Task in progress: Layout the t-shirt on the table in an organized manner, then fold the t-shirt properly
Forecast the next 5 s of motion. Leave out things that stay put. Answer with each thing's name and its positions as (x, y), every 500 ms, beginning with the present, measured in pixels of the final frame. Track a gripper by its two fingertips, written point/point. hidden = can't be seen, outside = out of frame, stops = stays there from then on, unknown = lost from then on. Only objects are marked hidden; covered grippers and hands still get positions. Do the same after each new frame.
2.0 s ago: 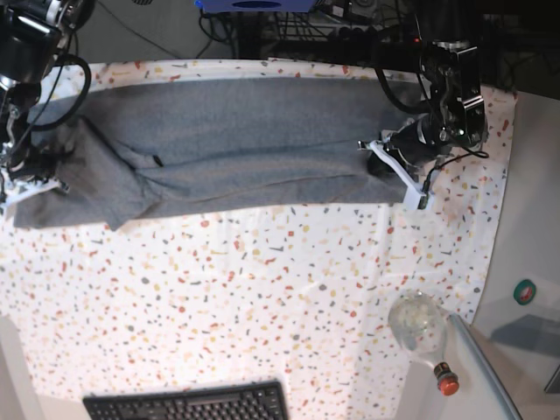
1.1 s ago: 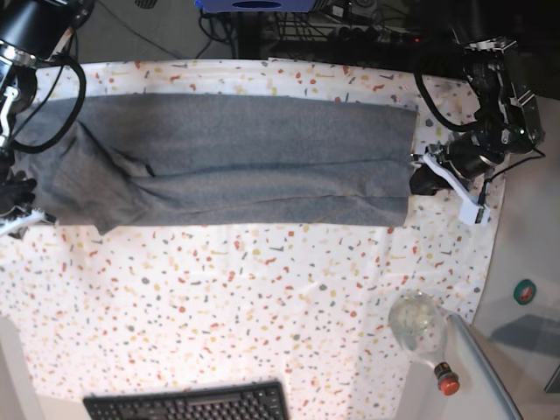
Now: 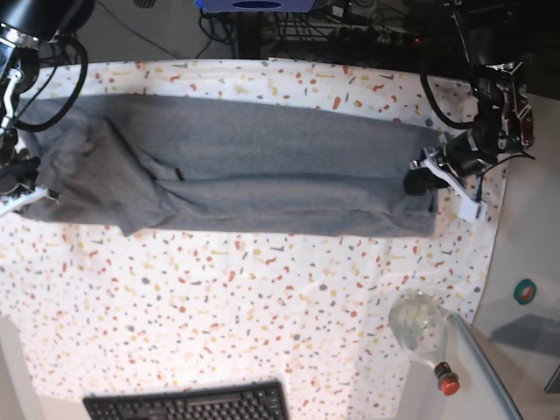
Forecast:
grey t-shirt: (223, 167) (226, 169) (214, 169) (202, 169) (197, 169) stops
robot's left gripper: (410, 191)/(408, 191) (387, 190)/(384, 190) (291, 187)/(288, 186) (279, 192)/(277, 192) (276, 179)/(274, 179) (278, 173)/(275, 173) (278, 179)/(275, 178) (280, 172)/(277, 171) (281, 183)/(278, 182) (280, 176)/(277, 176) (279, 183)/(276, 182)

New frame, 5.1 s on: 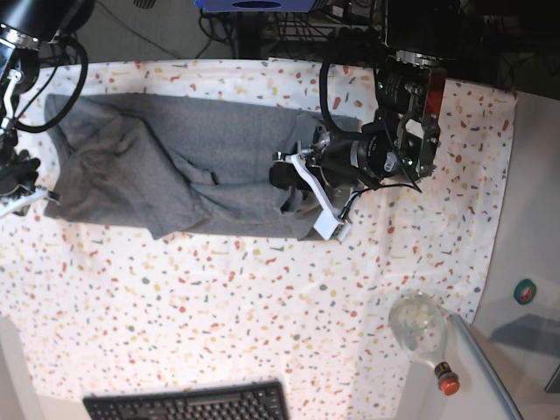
robot's left gripper: (282, 183)/(273, 182) (241, 177)/(216, 169) (258, 191)/(232, 181) (460, 160)/(459, 160) (483, 136)/(483, 136) (483, 137)/(483, 137) (483, 138)/(483, 138) (483, 137)/(483, 138) (443, 148)/(443, 148) (399, 160)/(399, 160) (373, 163)/(372, 163)
robot's right gripper: (20, 217)/(20, 217) (20, 216)/(20, 216) (20, 214)/(20, 214) (195, 196)/(195, 196) (249, 157)/(219, 164) (236, 160)/(234, 160) (237, 149)/(236, 150) (227, 167)/(212, 170) (37, 202)/(22, 183) (65, 180)/(49, 167) (82, 176)/(67, 166)

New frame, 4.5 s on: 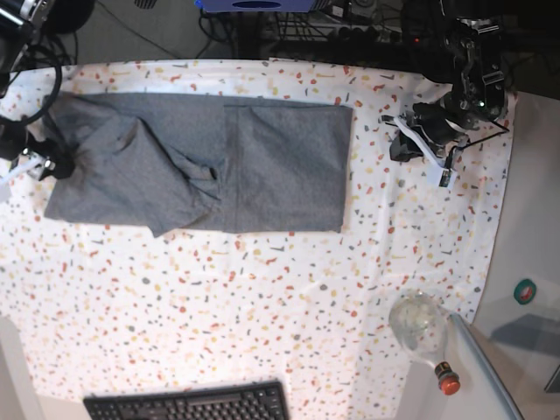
grey t-shirt: (198, 164) (198, 164) (198, 164) (202, 166) (213, 168) (248, 172) (263, 172) (270, 171) (270, 166) (270, 166) (277, 163)
robot's left gripper: (399, 160)/(399, 160) (373, 163)/(372, 163) (353, 172)/(353, 172) (334, 178)/(334, 178) (337, 179)/(337, 179) (336, 180)/(336, 179) (336, 178)/(336, 178) (337, 178)/(337, 178) (343, 171)/(343, 171) (442, 145)/(442, 145) (508, 117)/(508, 117)
robot's right gripper: (65, 180)/(49, 167) (82, 176)/(67, 166) (98, 179)/(80, 172) (98, 170)/(96, 170) (128, 191)/(126, 190) (212, 199)/(210, 199) (264, 207)/(261, 207) (298, 198)/(295, 198) (294, 182)/(292, 182) (291, 179)/(289, 179) (316, 178)/(294, 177)

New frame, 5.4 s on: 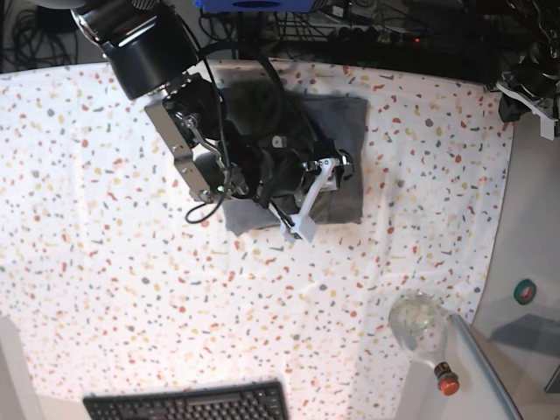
robot's left gripper: (506, 119)/(506, 119) (488, 124)/(488, 124) (523, 105)/(523, 105) (529, 108)/(529, 108) (528, 108)/(528, 108) (528, 112)/(527, 112) (478, 130)/(478, 130) (418, 139)/(376, 133) (352, 169)/(319, 168) (416, 168)/(382, 168) (383, 210)/(354, 213)
robot's right gripper: (348, 176)/(323, 179) (381, 167)/(355, 175) (252, 217)/(252, 217) (242, 184)/(242, 184) (312, 134)/(312, 134) (335, 119)/(334, 119) (329, 144)/(329, 145) (237, 174)/(237, 174) (194, 177)/(194, 177) (185, 189)/(184, 189) (191, 182)/(190, 182)

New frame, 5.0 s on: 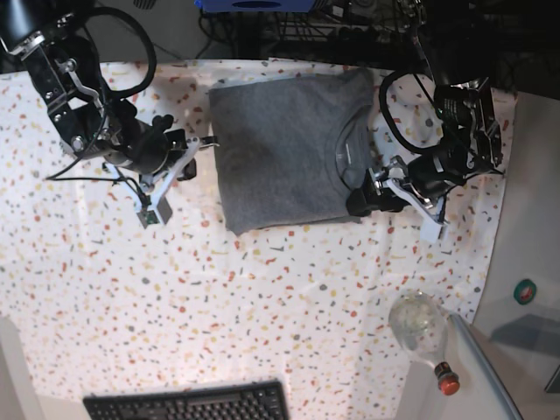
grey t-shirt: (293, 150) (293, 150) (295, 159) (296, 169) (296, 177) stops
robot's left gripper: (383, 210)/(354, 213) (365, 206)/(365, 206) (356, 237)/(355, 237) (330, 258)/(329, 258) (339, 270)/(328, 273) (411, 234)/(370, 239) (405, 161)/(364, 162) (391, 181)/(379, 183) (388, 195)/(387, 195) (368, 214)/(366, 213) (372, 219)/(370, 218)
robot's right gripper: (191, 182)/(190, 182) (191, 180)/(190, 180) (190, 182)/(190, 182) (198, 186)/(198, 186) (215, 215)/(215, 215) (213, 213)/(212, 213) (209, 208)/(209, 208) (210, 206)/(210, 206) (208, 206)/(208, 206) (209, 206)/(209, 206) (327, 116)/(327, 117)

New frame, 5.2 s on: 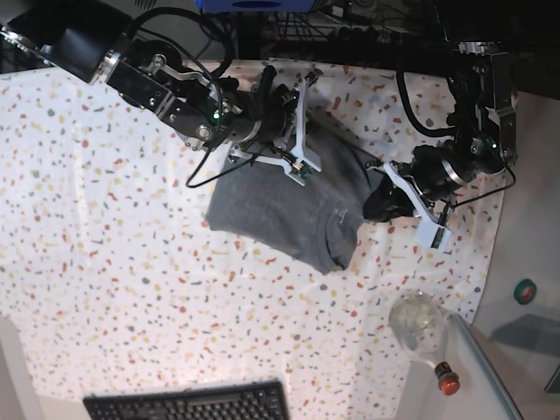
robot's left gripper: (372, 218)/(370, 217) (364, 230)/(363, 229) (364, 216)/(363, 214) (379, 187)/(377, 186) (450, 214)/(420, 203) (351, 184)/(350, 184) (343, 235)/(342, 235) (380, 236)/(353, 232) (356, 226)/(330, 225) (390, 255)/(390, 255) (392, 239)/(353, 229)
robot's right gripper: (315, 128)/(315, 128) (317, 126)/(317, 126) (318, 126)/(317, 127) (316, 127)/(316, 127) (306, 134)/(305, 135) (209, 206)/(209, 206) (218, 210)/(218, 210) (209, 209)/(209, 209) (209, 209)/(209, 209) (208, 203)/(208, 203) (208, 202)/(207, 202)

